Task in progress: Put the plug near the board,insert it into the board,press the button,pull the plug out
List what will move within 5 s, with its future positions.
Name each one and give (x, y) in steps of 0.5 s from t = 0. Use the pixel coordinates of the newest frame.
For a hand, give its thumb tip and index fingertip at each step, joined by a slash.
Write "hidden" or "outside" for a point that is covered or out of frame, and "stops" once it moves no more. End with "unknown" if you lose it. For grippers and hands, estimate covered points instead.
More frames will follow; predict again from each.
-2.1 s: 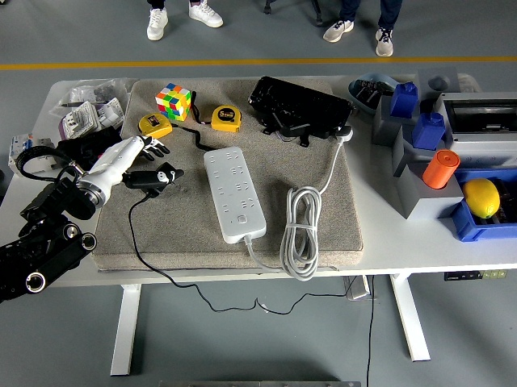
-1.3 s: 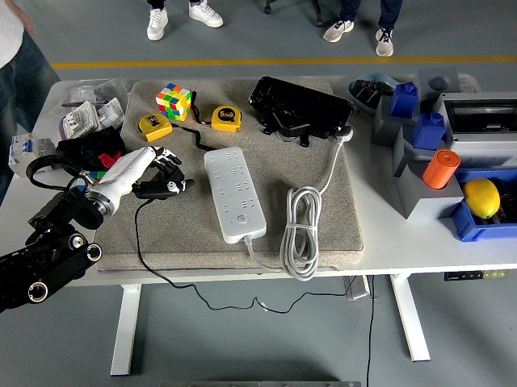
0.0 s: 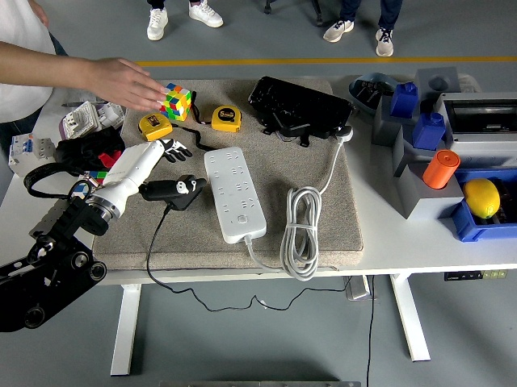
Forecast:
black power adapter plug: (183, 193) (184, 193) (184, 193) (180, 190) (180, 191) (183, 193) (183, 193) (175, 190) (167, 192) stops
white and black robot hand: (205, 181)/(191, 155) (201, 198)/(189, 153) (190, 196)/(177, 152) (177, 190)/(158, 148) (174, 185)/(153, 145) (171, 179)/(152, 139) (182, 187)/(162, 149) (172, 181)/(154, 152) (176, 179)/(156, 142) (180, 179)/(160, 146) (184, 191)/(165, 161)
human hand: (149, 73)/(170, 91) (120, 114)/(129, 130) (92, 108)/(103, 119) (81, 106)/(90, 116) (75, 150)/(84, 159) (84, 162)/(89, 177) (158, 205)/(172, 219) (153, 200)/(150, 216) (147, 199)/(137, 210) (148, 202)/(144, 218) (115, 144)/(118, 160)

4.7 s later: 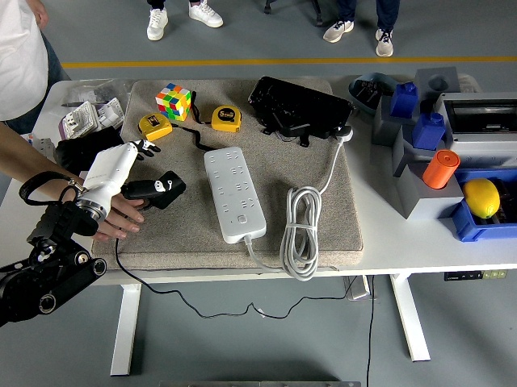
black power adapter plug: (166, 189) (166, 189) (166, 189) (166, 189) (166, 188) (171, 185) (199, 176) (214, 174) (216, 180) (214, 182) (211, 184)
white and black robot hand: (179, 182)/(160, 150) (187, 198)/(169, 168) (178, 200)/(163, 167) (178, 200)/(164, 171) (178, 198)/(163, 174) (183, 194)/(167, 170) (208, 189)/(197, 160) (222, 188)/(215, 158) (224, 194)/(218, 164) (221, 197)/(216, 167) (218, 199)/(214, 169)
human hand: (144, 202)/(143, 221) (95, 106)/(101, 119) (191, 116)/(207, 140) (209, 129)/(228, 147) (208, 135)/(228, 148) stops

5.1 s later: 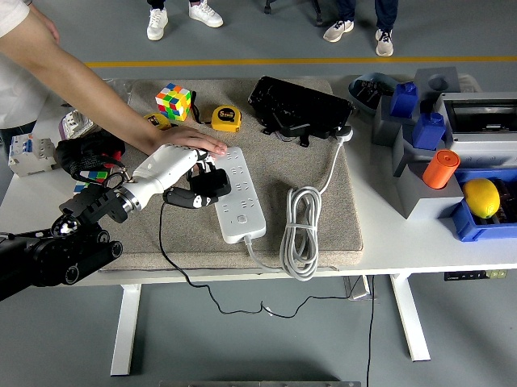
white and black robot hand: (217, 199)/(213, 169) (215, 199)/(210, 169) (214, 199)/(209, 169) (213, 201)/(209, 170) (210, 204)/(206, 171) (213, 204)/(208, 170) (217, 198)/(212, 164) (217, 187)/(215, 151) (211, 188)/(211, 161) (208, 192)/(207, 173) (208, 190)/(204, 172)

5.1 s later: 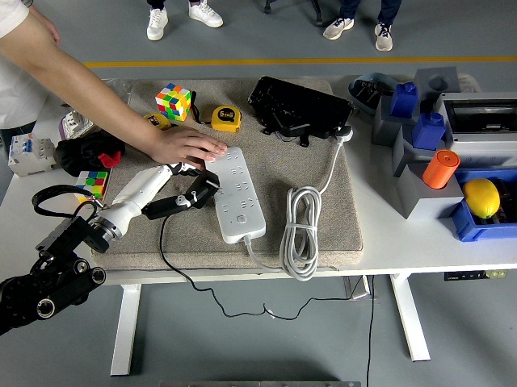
black power adapter plug: (203, 189) (205, 186) (208, 185) stops
white and black robot hand: (208, 189)/(203, 172) (213, 192)/(208, 173) (224, 194)/(218, 173) (236, 195)/(232, 176) (240, 196)/(235, 176) (244, 198)/(240, 177) (242, 193)/(236, 173) (242, 186)/(238, 167) (236, 161)/(233, 142) (233, 185)/(235, 160) (227, 222)/(242, 184)

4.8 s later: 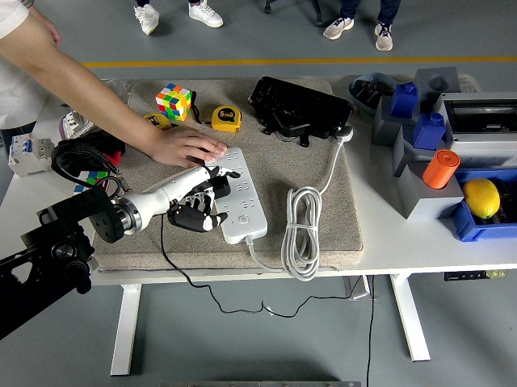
white and black robot hand: (227, 215)/(240, 176) (228, 233)/(245, 197) (230, 243)/(249, 210) (228, 246)/(247, 215) (226, 249)/(245, 217) (227, 251)/(247, 219) (226, 251)/(247, 219) (229, 237)/(248, 207) (239, 204)/(252, 169) (245, 172)/(245, 141) (229, 153)/(222, 124)

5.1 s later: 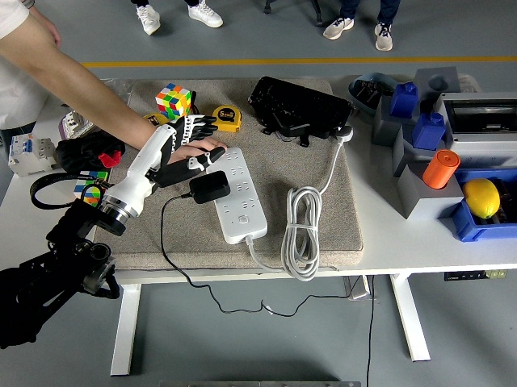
white and black robot hand: (224, 149)/(217, 119) (218, 146)/(211, 118) (219, 144)/(211, 116) (223, 145)/(216, 114) (251, 190)/(250, 154) (243, 233)/(258, 201) (234, 248)/(252, 218) (229, 249)/(246, 219) (227, 252)/(247, 221) (238, 231)/(255, 199) (246, 207)/(253, 176)
human hand: (208, 135)/(227, 148) (208, 135)/(227, 148) (208, 135)/(228, 148) (207, 123)/(223, 143) (88, 87)/(97, 102) outside outside (6, 56)/(11, 69) (90, 46)/(109, 63) (168, 116)/(187, 130) (199, 144)/(218, 157)

